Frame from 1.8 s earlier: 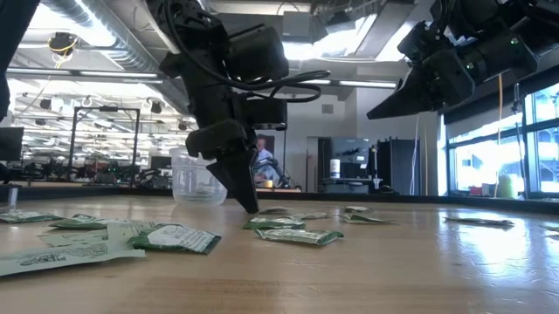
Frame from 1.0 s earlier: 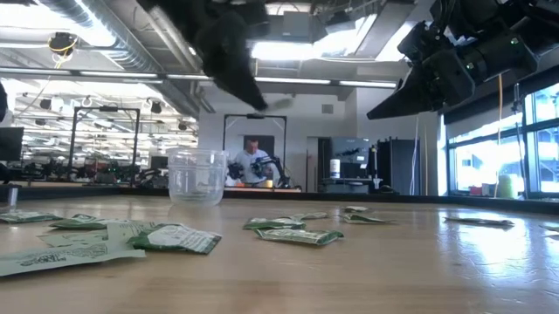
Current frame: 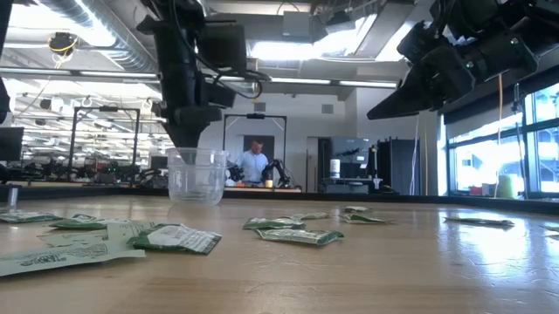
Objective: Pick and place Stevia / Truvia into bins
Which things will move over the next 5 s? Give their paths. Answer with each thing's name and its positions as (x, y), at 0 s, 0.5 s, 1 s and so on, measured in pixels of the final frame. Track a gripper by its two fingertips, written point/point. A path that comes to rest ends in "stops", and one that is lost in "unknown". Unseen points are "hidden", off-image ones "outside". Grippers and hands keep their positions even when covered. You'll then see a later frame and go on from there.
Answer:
green sweetener packet: (196, 164) (197, 188) stops
green sweetener packet: (357, 209) (357, 209) (357, 209) (352, 209) (349, 202) (347, 178) (340, 138) (333, 99) (330, 75) stops
robot's left gripper: (189, 163)/(190, 164) (212, 120)/(216, 120) (232, 85)/(235, 84) (238, 88)/(241, 86) (238, 88)/(240, 87) (238, 88)/(240, 87) (254, 94)/(255, 94) (300, 95)/(299, 101) (313, 74)/(312, 79) (318, 68)/(317, 73) (317, 69)/(316, 74)
robot's right gripper: (369, 115)/(367, 117) (368, 136)/(366, 137) (361, 190)/(358, 188) (348, 213)/(347, 211) (346, 211)/(346, 211) (335, 165)/(334, 165) (310, 101)/(310, 101) (326, 73)/(325, 73) stops

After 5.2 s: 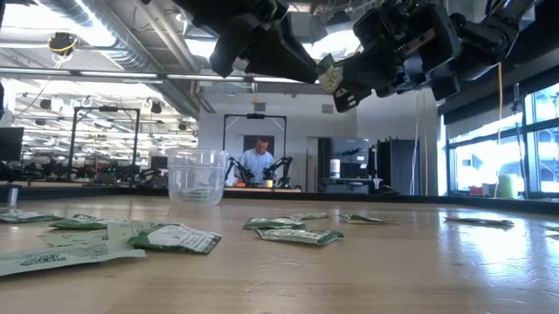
green sweetener packet: (328, 74) (327, 76) (326, 78) (325, 79) (321, 85) (281, 106) (218, 136) (208, 162) (200, 185) stops
robot's left gripper: (316, 71)/(314, 77) (316, 62)/(315, 68) (320, 64)/(320, 67) (321, 66)/(321, 66) (319, 69)/(319, 69) (258, 87)/(258, 87) (223, 128)/(223, 128) (215, 147)/(215, 147) (210, 113)/(212, 114) (115, 117)/(116, 116) (34, 165)/(36, 165)
robot's right gripper: (325, 73)/(325, 73) (322, 76)/(321, 77) (322, 76)/(321, 76) (322, 76)/(321, 77) (320, 73)/(314, 78) (328, 85)/(321, 95) (333, 106)/(325, 116) (336, 109)/(327, 119) (337, 110)/(328, 119) (340, 116)/(330, 124) (340, 116)/(330, 124)

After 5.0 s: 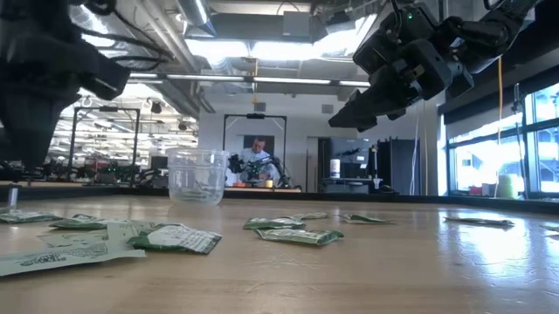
green sweetener packet: hidden hidden hidden hidden hidden hidden (163, 129) (195, 145) (202, 177) (202, 183) (202, 183)
robot's left gripper: (34, 165)/(36, 165) outside/(1, 202) outside outside outside (19, 201)/(19, 201) (188, 110)/(188, 110) (204, 138)/(204, 138) (203, 145)/(205, 145) (181, 108)/(181, 105) (86, 141)/(88, 139)

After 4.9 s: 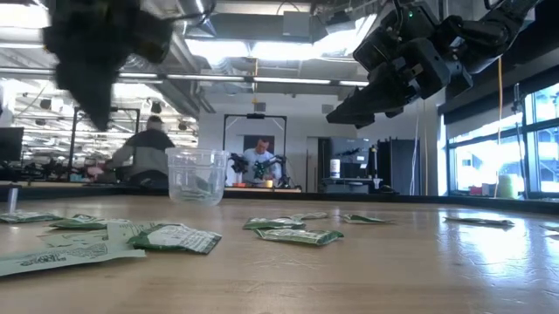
green sweetener packet: (26, 217) (26, 217) (26, 217) (26, 217) (24, 215) (23, 215) (22, 218) (26, 222) (47, 210) (104, 175) (195, 125)
green sweetener packet: (84, 222) (84, 222) (84, 222) (84, 222) (84, 222) (84, 222) (84, 222) (84, 222) (85, 222) (90, 222) (96, 222)
robot's left gripper: (104, 130)/(105, 128) (42, 180)/(46, 181) (46, 197)/(48, 199) (35, 197)/(39, 199) (27, 208)/(30, 211) (18, 218)/(19, 220) (28, 225)/(29, 227) (47, 228)/(50, 230) (54, 229)/(54, 230) (138, 150)/(138, 150) (192, 122)/(192, 122)

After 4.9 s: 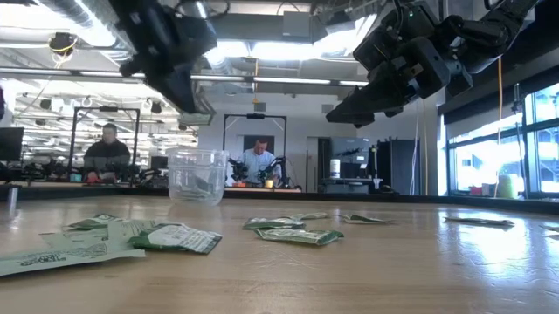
green sweetener packet: (195, 119) (196, 151) (196, 169) (196, 182) stops
green sweetener packet: (96, 222) (96, 222) (96, 222) (96, 222) (96, 222) (94, 224) (94, 222) (172, 126) (196, 132) (197, 168) (195, 184)
robot's left gripper: (191, 113)/(191, 113) (195, 150)/(195, 150) (196, 129)/(199, 131) (192, 102)/(189, 98) (127, 193)/(121, 193) (106, 219)/(98, 221) (96, 225)/(95, 226) (149, 131)/(149, 131) (201, 124)/(201, 124) (189, 161)/(189, 161) (199, 115)/(205, 115)

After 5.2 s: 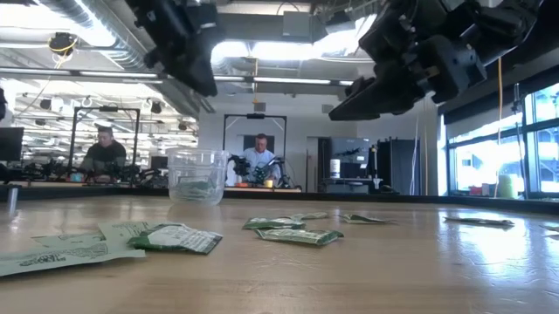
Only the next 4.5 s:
green sweetener packet: (307, 216) (307, 216) (307, 216) (307, 216) (308, 213) (307, 188) (297, 74) hidden (242, 47) (194, 114)
robot's left gripper: (208, 95)/(214, 95) (207, 74)/(212, 74) (204, 81)/(210, 81) (204, 82)/(210, 83) (204, 82)/(210, 83) (204, 82)/(210, 83) (218, 97)/(223, 98) (239, 88)/(244, 91) (197, 60)/(203, 61) (196, 61)/(202, 63)
robot's right gripper: (340, 114)/(330, 118) (312, 180)/(304, 182) (292, 208)/(283, 206) (299, 217)/(291, 214) (299, 218)/(295, 217) (295, 198)/(293, 198) (287, 79)/(285, 80) outside (233, 47)/(233, 48) (189, 120)/(189, 120)

